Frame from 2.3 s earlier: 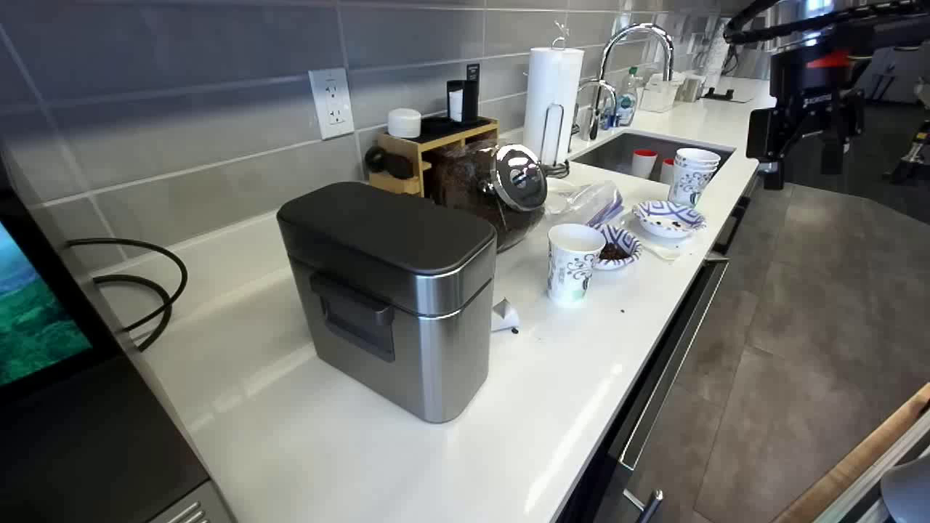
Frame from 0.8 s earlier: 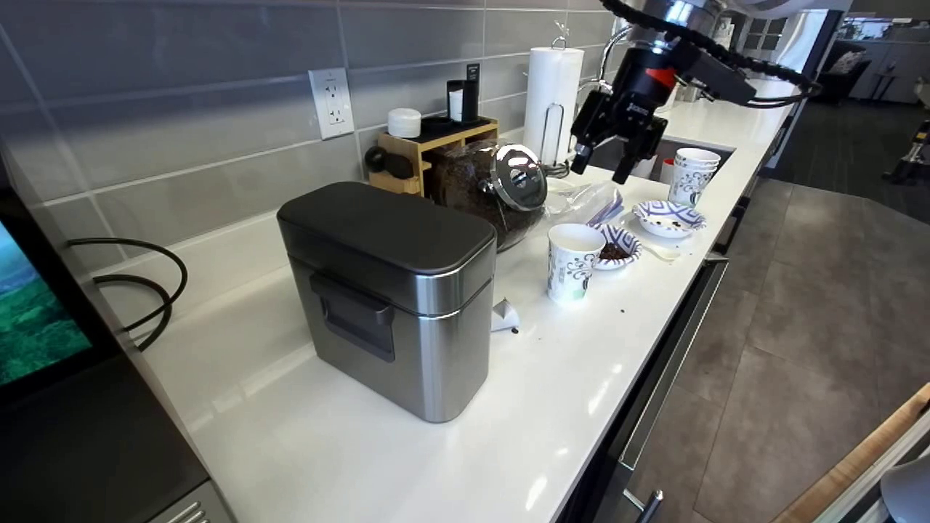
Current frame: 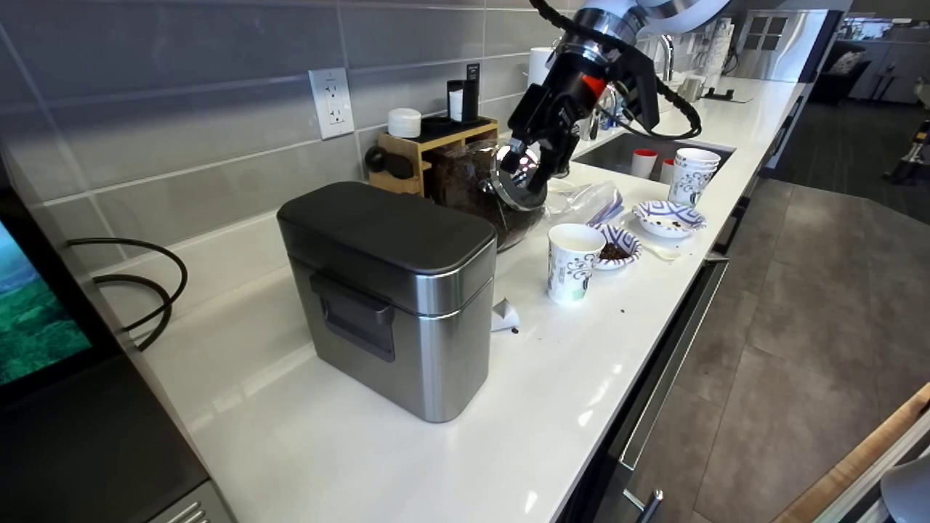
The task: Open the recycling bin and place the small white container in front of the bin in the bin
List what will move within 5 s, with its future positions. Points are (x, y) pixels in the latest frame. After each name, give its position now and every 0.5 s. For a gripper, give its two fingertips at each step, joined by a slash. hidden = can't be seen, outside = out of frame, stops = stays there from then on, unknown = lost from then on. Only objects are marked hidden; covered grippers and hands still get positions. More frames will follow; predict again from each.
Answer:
dark gray bin lid: (387, 227) (387, 227) (387, 227) (387, 227) (387, 227) (386, 224) (385, 218) (384, 211) (378, 201) (366, 190) (348, 191)
gripper: (532, 193)/(509, 175) (511, 190)/(490, 165) (466, 188)/(455, 142) (439, 207)/(422, 155) (416, 204)/(392, 146) (414, 200)/(386, 138) (416, 194)/(387, 127) (407, 184)/(377, 110) (381, 166)/(348, 83) (343, 152)/(302, 60) (313, 146)/(259, 48)

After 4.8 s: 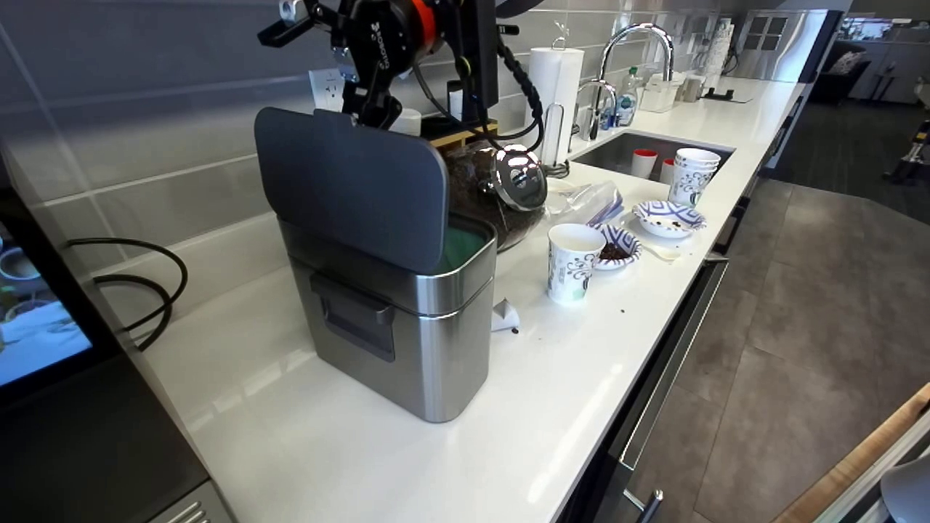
dark gray bin lid: (353, 189) (340, 194) (332, 198) stops
gripper: (323, 148)/(274, 53) (307, 152)/(247, 55) (306, 160)/(243, 69) (377, 152)/(329, 79) (458, 154)/(423, 81) (516, 191)/(501, 148) (535, 205)/(548, 191) (516, 216)/(544, 227) (500, 235)/(534, 258) (500, 255)/(534, 281) (500, 260)/(533, 286)

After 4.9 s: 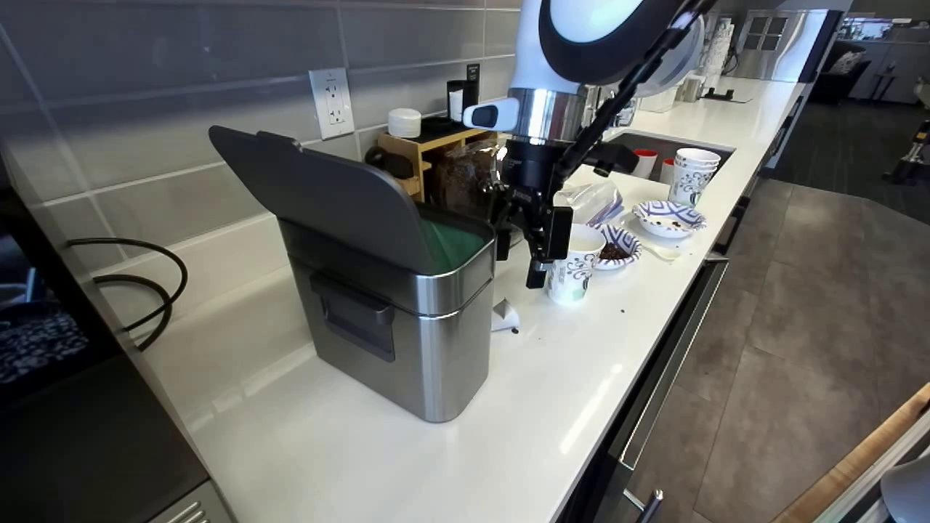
small white container: (501, 315) (501, 315) (501, 315) (501, 315) (501, 315) (502, 315) (503, 311) (503, 301) (504, 279) (505, 246) (506, 217)
gripper: (500, 261)/(533, 286) (493, 268)/(525, 295) (482, 287)/(514, 316) (479, 294)/(511, 323) (479, 295)/(511, 324) (487, 311)/(504, 326) (489, 313)/(502, 325) (488, 304)/(501, 316) (488, 278)/(501, 289) (490, 245)/(504, 256) (491, 220)/(503, 229)

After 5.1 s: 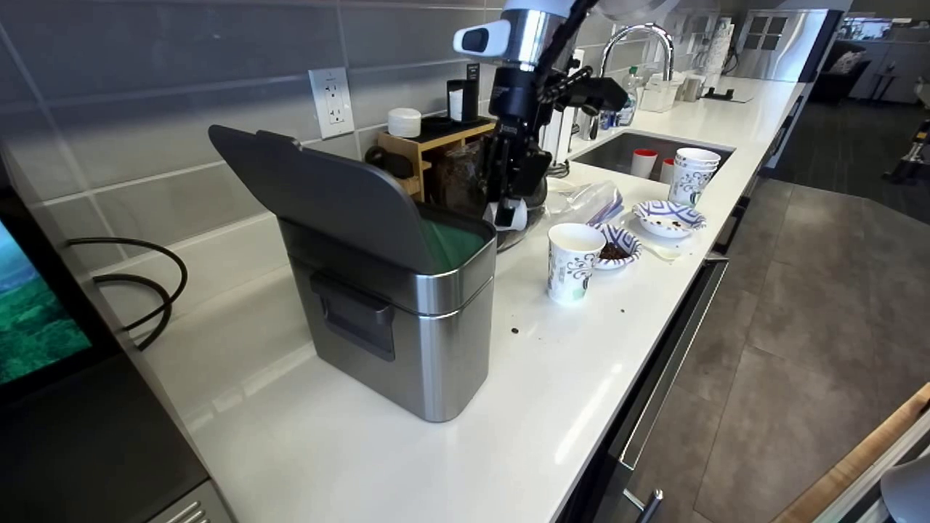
small white container: (506, 214) (490, 194) (471, 179) (451, 165) (431, 159) (419, 160) (406, 164) (398, 167) hidden hidden hidden
gripper: (490, 217)/(503, 226) (478, 200)/(489, 203) (454, 177)/(461, 173) (439, 170)/(444, 160) (420, 167)/(422, 153) (412, 171)/(412, 154) (401, 177)/(397, 158) (388, 181)/(382, 156) (391, 185)/(376, 133) stops

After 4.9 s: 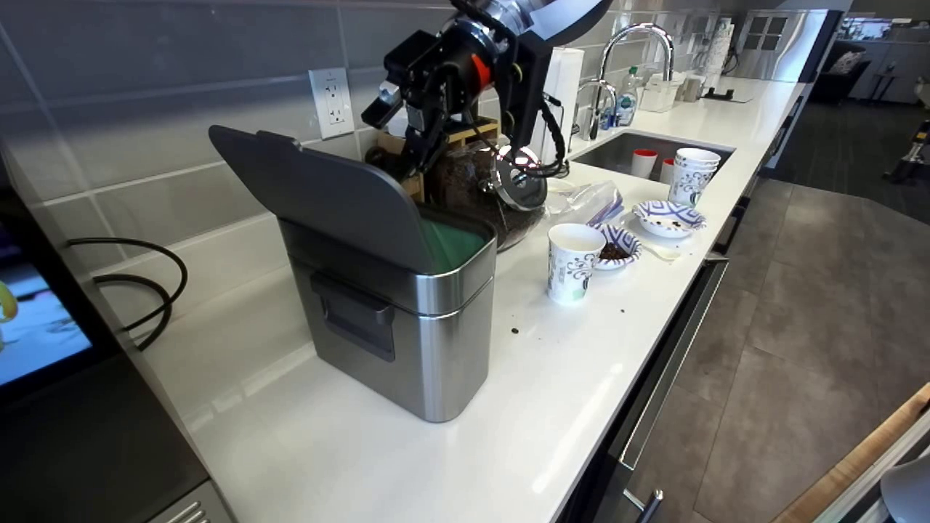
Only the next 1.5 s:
gripper: (390, 184)/(373, 131) (415, 185)/(403, 133) (452, 173)/(443, 132) (489, 161)/(478, 139)

